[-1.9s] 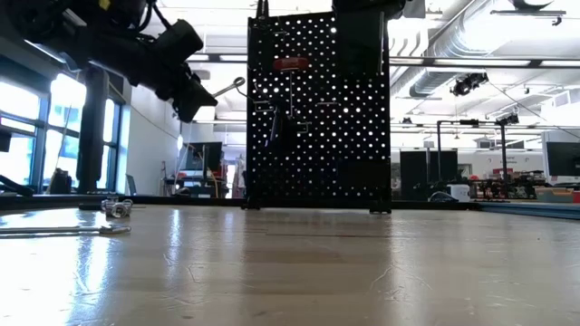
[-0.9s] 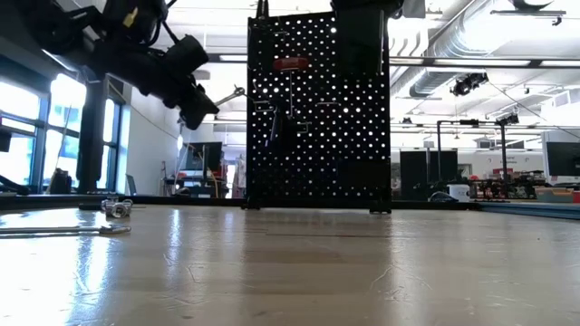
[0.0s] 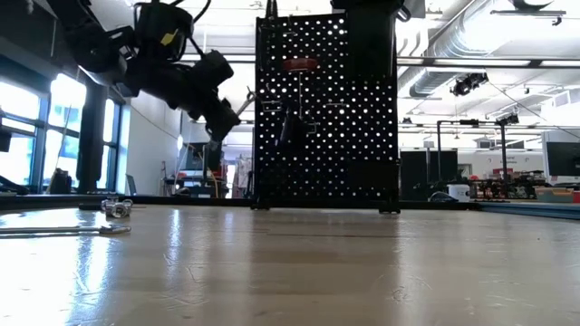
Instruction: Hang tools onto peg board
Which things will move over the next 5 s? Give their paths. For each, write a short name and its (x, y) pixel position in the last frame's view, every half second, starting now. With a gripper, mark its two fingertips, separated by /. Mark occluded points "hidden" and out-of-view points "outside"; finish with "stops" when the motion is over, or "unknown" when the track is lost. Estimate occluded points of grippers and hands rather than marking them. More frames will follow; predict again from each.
large silver wrench: (234, 120) (263, 125) (249, 129) (251, 128) (253, 128) (256, 127) (259, 127) (249, 128) (256, 128) (256, 128) (249, 128)
small silver wrench: (58, 230) (58, 230) (58, 230) (58, 230) (58, 230) (89, 228) (168, 224) (190, 222) (190, 222) (199, 222) (220, 221)
robot's left gripper: (237, 116)/(241, 121) (235, 120)/(243, 131) (221, 135)/(227, 147) (177, 156)/(167, 149) (78, 210)/(39, 205) (105, 246)/(94, 252) (197, 222)/(197, 222) (275, 174)/(275, 174) (179, 194)/(179, 194) (161, 200)/(158, 202) (180, 219)/(177, 221)
robot's right gripper: (331, 12)/(331, 15) (334, 10)/(333, 13) (345, 18)/(345, 21) (357, 48)/(355, 52) (368, 64)/(365, 69) (352, 86)/(349, 90) (347, 91)/(344, 95) (342, 97)/(340, 101) (341, 135)/(339, 137) (332, 148)/(330, 149) (332, 148)/(331, 150)

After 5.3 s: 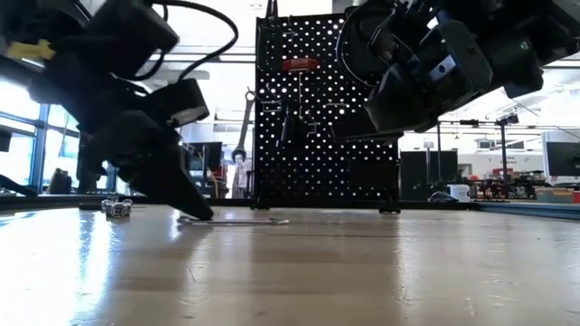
small silver wrench: (233, 221) (261, 221) (261, 221) (261, 221) (260, 221) (260, 221) (264, 219) (272, 216) (276, 216) stops
robot's left gripper: (204, 221)/(204, 222) (249, 194)/(249, 194) (208, 182)/(206, 183) (218, 186)/(216, 187) (224, 201)/(223, 203) (212, 213)/(212, 214) (214, 210)/(213, 211) (218, 221)/(217, 222) (219, 231)/(219, 232) stops
robot's right gripper: (332, 147)/(330, 149) (321, 121)/(320, 124) (321, 122)/(319, 124) (321, 123)/(319, 125) (321, 123)/(319, 125) (321, 123)/(320, 125) (320, 124)/(319, 126) (323, 138)/(322, 140) (329, 190)/(329, 191) (322, 225)/(330, 236) (297, 222)/(306, 239)

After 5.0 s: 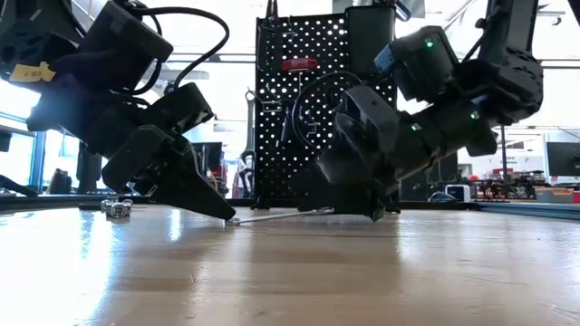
small silver wrench: (279, 216) (278, 216) (277, 216) (277, 216) (276, 195) (272, 164) (262, 147) (251, 130) (248, 106) (250, 77) (252, 49)
robot's left gripper: (219, 232)/(218, 234) (219, 232)/(218, 234) (219, 232)/(218, 233) (222, 221)/(221, 222) (233, 171)/(231, 170) (238, 171)/(232, 156) (249, 143)/(241, 119) (256, 148)/(251, 122) (281, 113)/(276, 89) (248, 62)/(244, 47) (202, 11)/outside
robot's right gripper: (297, 222)/(306, 239) (306, 248)/(306, 243) (322, 249)/(320, 246) (322, 249)/(320, 245) (316, 230)/(314, 226) (296, 177)/(293, 172) (292, 160)/(289, 156) (283, 150)/(279, 144) (317, 154)/(314, 148) (300, 144)/(301, 139) (259, 75)/(265, 73)

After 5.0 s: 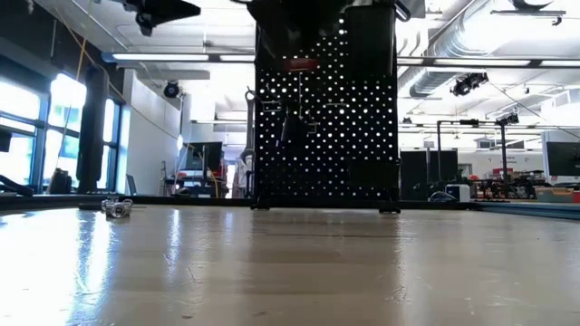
small silver wrench: (252, 49) hidden hidden hidden hidden hidden hidden hidden (237, 1) (247, 26) (263, 67)
robot's left gripper: (202, 11)/outside outside outside outside outside outside outside outside outside (260, 37)/(260, 37) (274, 88)/(274, 88)
robot's right gripper: (259, 75)/(265, 73) (268, 29)/(275, 28) outside outside outside outside outside outside outside (289, 55)/(296, 50) (318, 87)/(324, 82)

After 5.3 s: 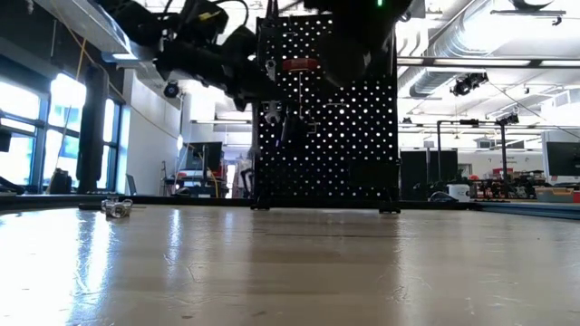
small silver wrench: (272, 92) (268, 101) (266, 108) (266, 108) (266, 108) (267, 109) (268, 113) stops
robot's left gripper: (287, 96)/(287, 96) (286, 104)/(286, 104) (281, 113)/(281, 113) (282, 111)/(282, 111) (279, 115)/(279, 115) (280, 114)/(280, 113) (275, 120)/(278, 117) (270, 124)/(276, 115) (240, 114)/(245, 105) (137, 161)/(133, 154) (95, 195)/(92, 193)
robot's right gripper: (320, 104)/(326, 98) (336, 130)/(341, 123) (351, 126)/(357, 121) (352, 128)/(358, 124) (348, 126)/(354, 121) (343, 122)/(349, 118) (341, 119)/(347, 115) (342, 117)/(347, 114) (343, 119)/(347, 115) (340, 132)/(343, 130) (309, 163)/(313, 160)

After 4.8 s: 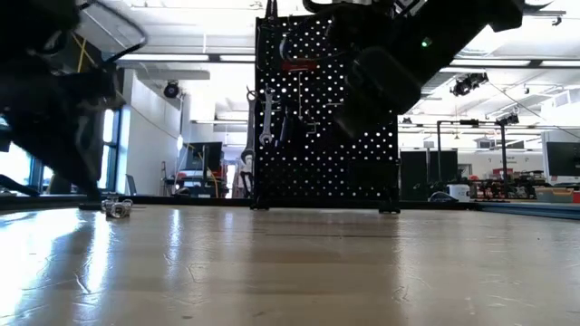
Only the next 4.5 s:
chrome socket: (119, 210) (119, 210) (119, 210) (121, 210) (130, 210) (140, 210) (148, 210) (144, 210) (139, 210) (135, 210)
chrome socket: (111, 207) (111, 207) (111, 207) (111, 207) (117, 209) (125, 209) (130, 209) (116, 208) (130, 163) (189, 65)
robot's left gripper: (101, 192)/(96, 187) (92, 206)/(89, 209) (103, 214)/(102, 217) (102, 216)/(101, 220) (102, 216)/(99, 222) (109, 212)/(105, 222) (121, 221)/(117, 227) (115, 221)/(113, 224) (122, 179)/(120, 178) (199, 53)/(198, 47)
robot's right gripper: (320, 157)/(323, 154) (304, 160)/(308, 158) (303, 160)/(307, 157) (303, 159)/(307, 156) (302, 159)/(307, 157) (302, 159)/(307, 157) (302, 159)/(307, 157) (304, 158)/(308, 156) (293, 143)/(296, 140) (260, 55)/(265, 51)

